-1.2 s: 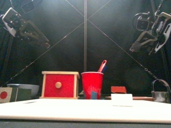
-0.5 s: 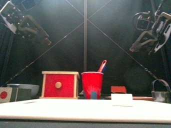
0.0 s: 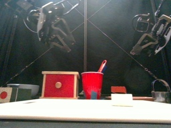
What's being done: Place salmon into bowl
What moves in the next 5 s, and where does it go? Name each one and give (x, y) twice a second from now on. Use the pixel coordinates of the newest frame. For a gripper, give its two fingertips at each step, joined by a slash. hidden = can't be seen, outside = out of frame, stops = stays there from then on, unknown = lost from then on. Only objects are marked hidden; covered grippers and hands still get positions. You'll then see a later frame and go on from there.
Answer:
toy salmon sushi block: (121, 96) (121, 96) (121, 96) (121, 96) (119, 96) (118, 96) (89, 82) (53, 64) (27, 62) (22, 79) hidden
left gripper: (69, 51)/(74, 44) (86, 71)/(97, 61) (100, 85)/(116, 76) (107, 91)/(128, 85) (108, 95)/(129, 91) (108, 99)/(131, 97) (82, 84)/(100, 84) (48, 64)/(61, 65) (24, 62)/(33, 63) (20, 79)/(28, 79) (20, 84)/(31, 81)
right gripper: (131, 53)/(133, 55) (136, 60)/(138, 61) (138, 64)/(141, 65) (142, 67)/(144, 69) (142, 68)/(145, 69) (143, 69)/(145, 70) (143, 69)/(145, 70) (143, 69)/(145, 70) (141, 68)/(143, 69) (138, 66)/(141, 68) (138, 66)/(141, 68)

